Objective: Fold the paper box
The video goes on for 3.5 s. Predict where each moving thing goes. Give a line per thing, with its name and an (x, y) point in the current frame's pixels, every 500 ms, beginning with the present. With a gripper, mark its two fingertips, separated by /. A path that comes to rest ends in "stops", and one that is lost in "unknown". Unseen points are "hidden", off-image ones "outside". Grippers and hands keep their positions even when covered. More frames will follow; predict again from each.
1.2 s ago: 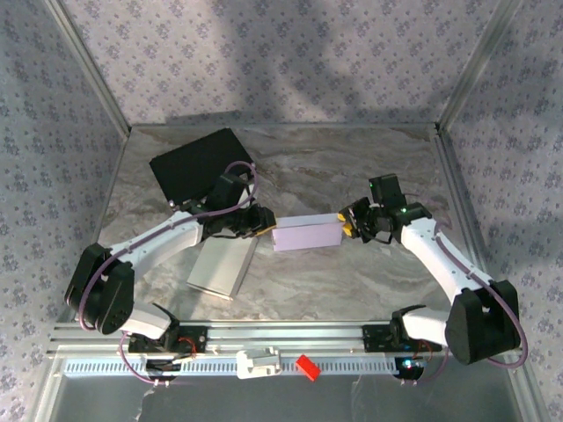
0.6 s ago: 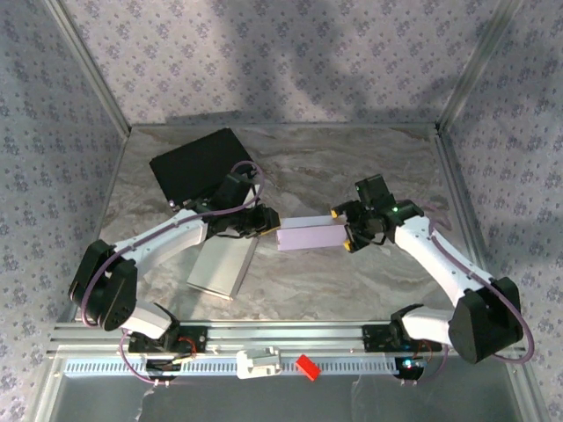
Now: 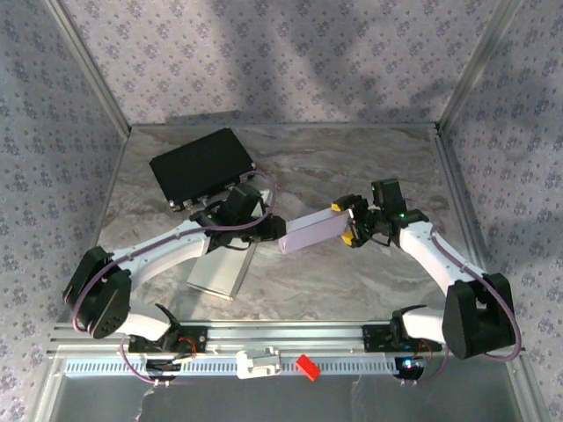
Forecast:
lavender paper box: (313, 230) (324, 229) (329, 241) stops
robot's left gripper: (278, 233)/(285, 231) (290, 231)/(297, 231) (289, 258)/(296, 259) (263, 234)/(288, 237) (158, 216)/(193, 209) (144, 233)/(176, 225) (156, 208)/(186, 203) (158, 201)/(188, 198)
robot's right gripper: (334, 210)/(343, 234) (343, 208)/(351, 231) (361, 227)/(368, 250) (377, 203)/(396, 230) (398, 210)/(428, 226) (383, 202)/(413, 207) (379, 201)/(409, 204) (379, 200)/(409, 203)

